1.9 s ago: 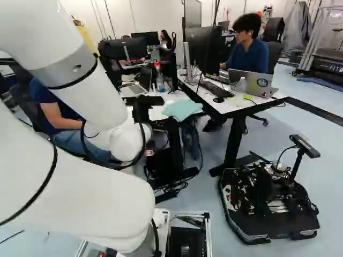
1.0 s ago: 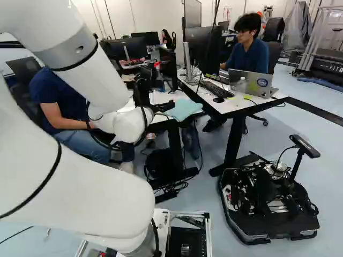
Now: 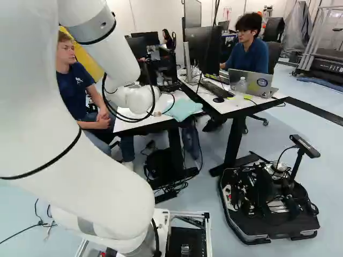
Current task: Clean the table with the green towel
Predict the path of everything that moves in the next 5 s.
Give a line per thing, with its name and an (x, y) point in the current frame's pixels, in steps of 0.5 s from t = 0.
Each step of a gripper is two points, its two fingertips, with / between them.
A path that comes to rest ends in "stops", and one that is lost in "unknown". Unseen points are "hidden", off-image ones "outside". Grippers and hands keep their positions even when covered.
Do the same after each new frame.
black two-finger gripper: (160, 87)/(180, 85) (163, 85)/(182, 83) (166, 86)/(185, 84) (168, 88)/(186, 86) (169, 89)/(187, 87) (170, 91)/(188, 88) (171, 94)/(189, 92) (171, 99)/(188, 98) (170, 104)/(188, 102) (170, 107)/(189, 105) (171, 107)/(186, 106)

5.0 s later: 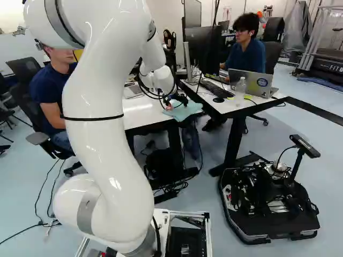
green towel: (183, 109) (183, 109) (183, 109) (183, 109) (183, 109) (182, 109) (182, 109) (180, 108) (173, 104) (164, 99) (160, 96)
black two-finger gripper: (171, 107)/(186, 106) (172, 108)/(185, 107) (172, 108)/(185, 107) (173, 108)/(185, 107) (175, 106)/(182, 105) (176, 104)/(179, 103) (176, 104)/(179, 103) (171, 100)/(174, 100) (164, 94)/(167, 93) (156, 88)/(159, 87) (153, 84)/(155, 84)

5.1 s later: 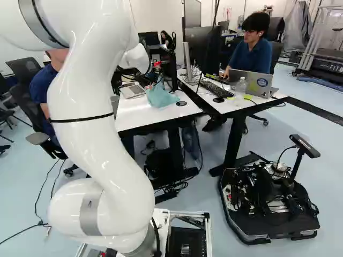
green towel: (160, 96) (157, 94) (154, 96) (153, 98) (154, 100) (154, 101) (154, 101) (155, 101) (155, 101) (154, 100) (151, 101)
black two-finger gripper: (152, 84)/(155, 83) (149, 83)/(152, 82) (147, 86)/(150, 85) (147, 90)/(150, 89) (148, 94)/(151, 93) (149, 97)/(152, 97) (150, 99)/(152, 99) (150, 100)/(153, 100) (150, 100)/(153, 100) (149, 100)/(152, 100) (147, 100)/(149, 100)

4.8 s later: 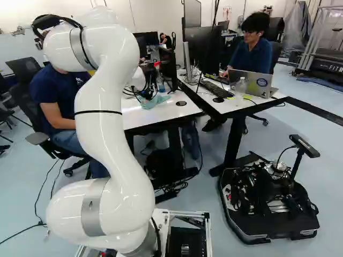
green towel: (153, 100) (148, 102) (152, 100) (155, 99) (154, 99) (150, 100) (146, 100) (147, 102) (152, 102) (152, 101) (152, 99)
black two-finger gripper: (148, 100)/(151, 100) (144, 101)/(147, 100) (148, 100)/(151, 99) (152, 98)/(154, 98) (150, 98)/(153, 98) (146, 99)/(148, 98) (141, 100)/(144, 99) (144, 101)/(147, 101) (151, 102)/(153, 101) (149, 100)/(152, 100) (148, 99)/(150, 99)

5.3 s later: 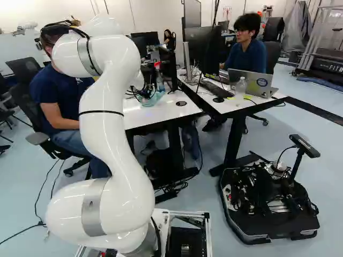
green towel: (152, 99) (145, 100) (143, 102) (148, 102) (154, 101) (155, 99) (154, 100) (153, 100) (151, 100) (150, 102) (153, 105)
black two-finger gripper: (147, 99)/(150, 98) (140, 99)/(143, 99) (140, 101)/(142, 101) (145, 101)/(148, 101) (152, 101)/(155, 100) (153, 99)/(156, 99) (151, 96)/(154, 95) (148, 93)/(150, 92) (145, 91)/(148, 90) (146, 91)/(148, 90) (150, 92)/(153, 92)

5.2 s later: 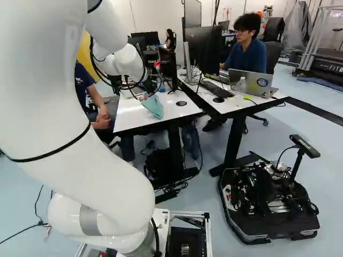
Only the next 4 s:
green towel: (154, 106) (157, 105) (161, 105) (166, 103) (172, 102) (176, 101) stops
black two-finger gripper: (152, 93)/(154, 93) (156, 92)/(159, 92) (160, 92)/(163, 91) (167, 90)/(170, 90) (174, 88)/(177, 88) (176, 88)/(183, 86) (173, 86)/(191, 84) (173, 85)/(191, 83) (170, 85)/(189, 83)

